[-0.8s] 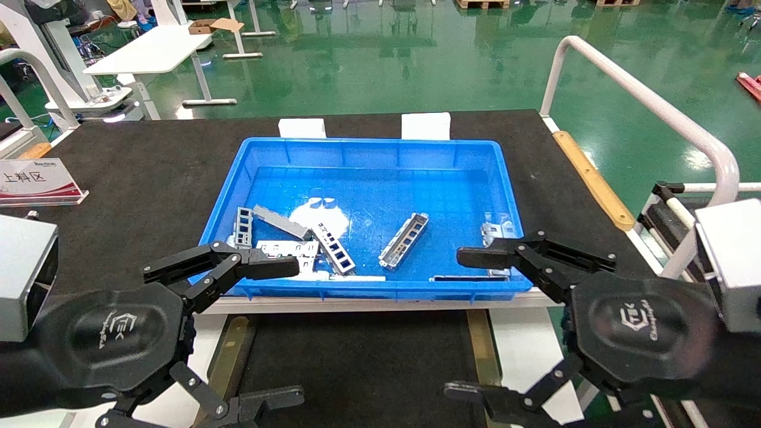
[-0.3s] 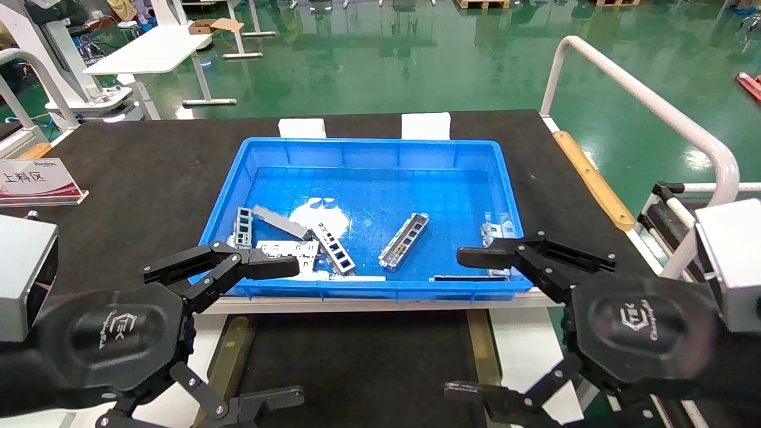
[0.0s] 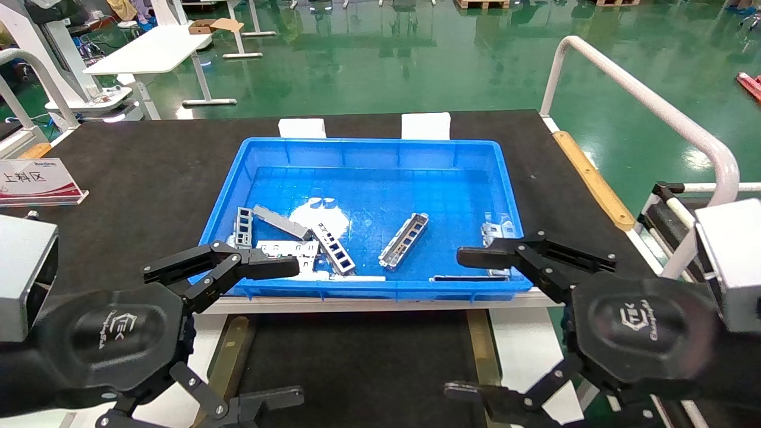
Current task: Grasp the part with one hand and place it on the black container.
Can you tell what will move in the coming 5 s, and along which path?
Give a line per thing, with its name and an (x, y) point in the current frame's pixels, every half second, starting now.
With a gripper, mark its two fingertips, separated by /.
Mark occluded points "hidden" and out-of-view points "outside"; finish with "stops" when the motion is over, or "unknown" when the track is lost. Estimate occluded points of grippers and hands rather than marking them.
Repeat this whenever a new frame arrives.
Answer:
grey slotted metal part: (404, 240) (404, 240) (404, 240) (404, 240) (404, 240) (404, 240) (404, 240) (402, 238) (403, 231) (404, 179) (398, 264)
robot's left gripper: (283, 388)/(283, 281) (309, 345)/(300, 257) (381, 261)/(357, 210) (422, 237)/(395, 199) (424, 249)/(397, 214) (416, 249)/(388, 217) (413, 250)/(389, 225) (407, 246)/(394, 233) (407, 233)/(399, 226) (413, 188)/(405, 181) (431, 235)/(424, 222)
robot's right gripper: (457, 390)/(457, 255) (457, 390)/(457, 255) (457, 390)/(457, 255) (457, 390)/(457, 255) (457, 390)/(457, 255) (456, 389)/(456, 255) (449, 379)/(450, 261) (435, 347)/(437, 282) (431, 322)/(431, 304) stops

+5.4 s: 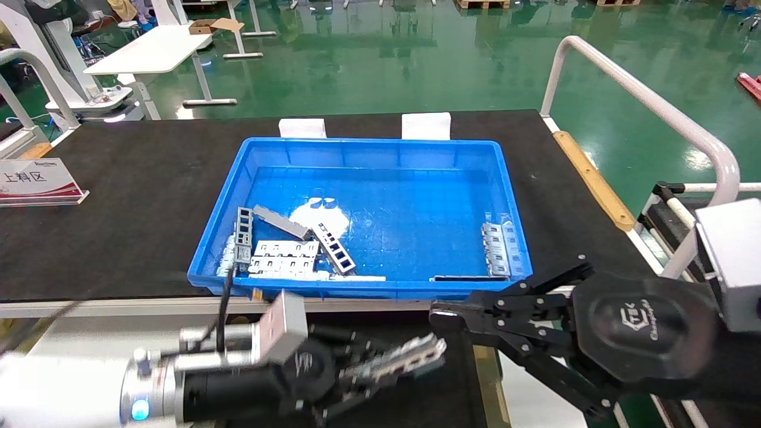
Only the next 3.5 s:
grey slotted metal part: (392, 361) (361, 390) (352, 362) stops
robot's left gripper: (399, 354)/(394, 340) (369, 384)/(361, 377) (359, 356)/(350, 354) (354, 349)/(345, 350) (352, 352)/(343, 354) (359, 353)/(345, 354) (371, 370)/(345, 363) (368, 404)/(338, 374)
robot's right gripper: (430, 316)/(431, 309) (430, 316)/(431, 309) (430, 316)/(430, 309) (430, 316)/(430, 309) (430, 316)/(431, 309) (431, 325)/(432, 301) (437, 354)/(440, 277) (450, 380)/(451, 260)

